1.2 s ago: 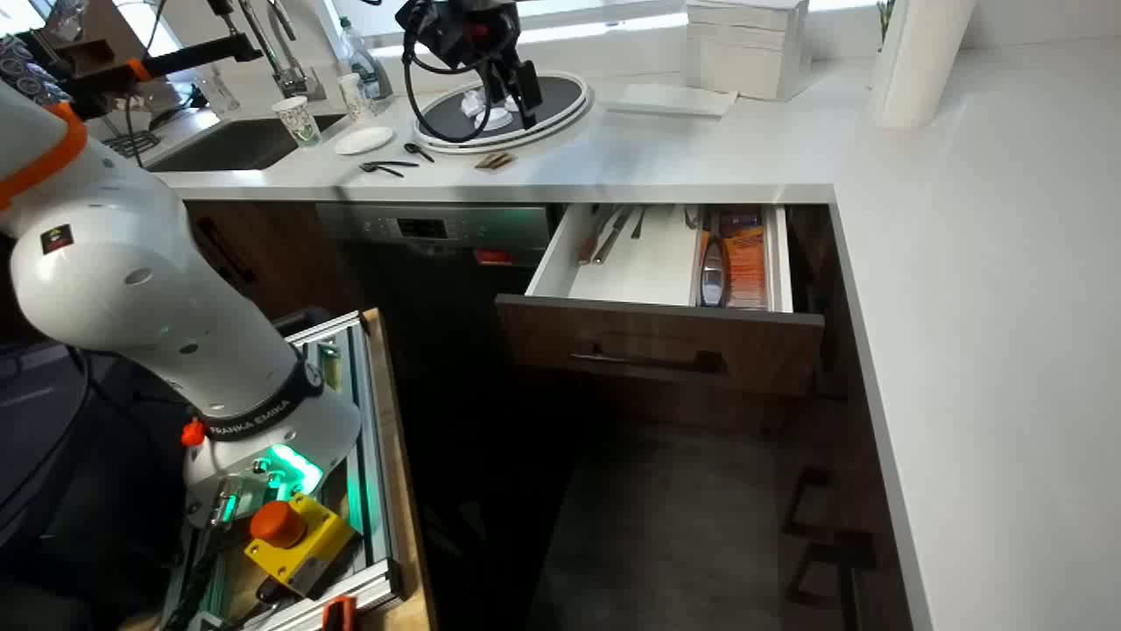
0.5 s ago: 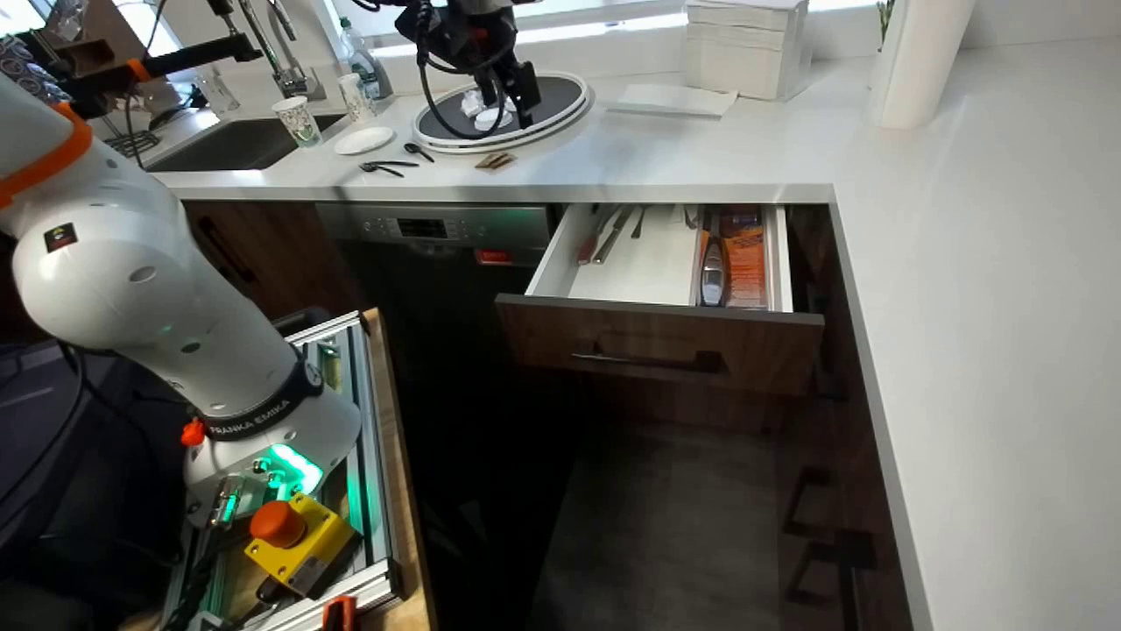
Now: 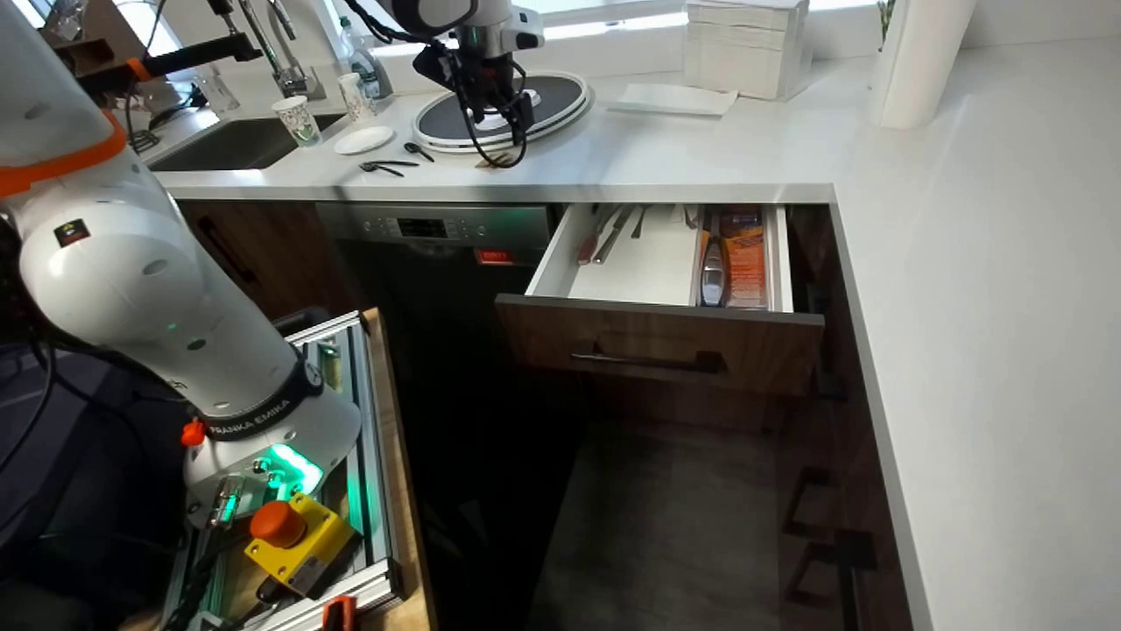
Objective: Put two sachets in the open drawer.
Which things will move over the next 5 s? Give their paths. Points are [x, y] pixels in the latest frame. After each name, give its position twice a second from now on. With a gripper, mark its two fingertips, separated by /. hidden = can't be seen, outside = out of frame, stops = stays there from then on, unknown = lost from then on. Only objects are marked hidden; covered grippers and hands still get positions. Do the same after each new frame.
brown sachet: [490, 160] [490, 160] [490, 160] [490, 160] [490, 160] [490, 160] [490, 160] [490, 159] [498, 141] [514, 107] [521, 99]
brown sachet: [503, 161] [503, 161] [503, 161] [503, 161] [503, 161] [502, 161] [502, 161] [499, 160] [502, 141] [518, 110] [525, 102]
gripper: [517, 142]/[481, 123] [519, 139]/[483, 120] [519, 155]/[483, 136] [529, 166]/[495, 145] [525, 164]/[490, 145] [517, 161]/[486, 147] [513, 163]/[487, 152] [498, 163]/[490, 159] [499, 152]/[495, 150] [520, 105]/[516, 104] [527, 107]/[524, 105]

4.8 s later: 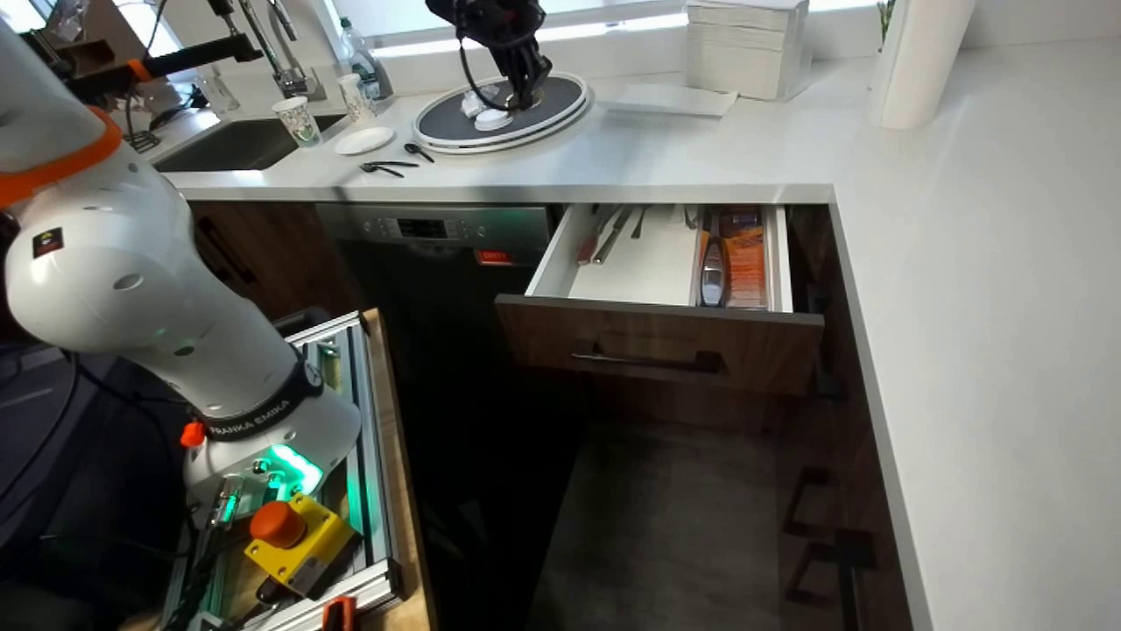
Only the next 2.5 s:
brown sachet: [522, 98] [524, 102] [580, 140] [621, 216] [618, 249] [612, 278]
brown sachet: [526, 102] [527, 106] [583, 146] [624, 219] [625, 254] [624, 285]
gripper: [527, 108]/[524, 106] [527, 109]/[524, 107] [584, 152]/[581, 150] [622, 227]/[619, 224] [619, 245]/[609, 232] [668, 217]/[636, 196]

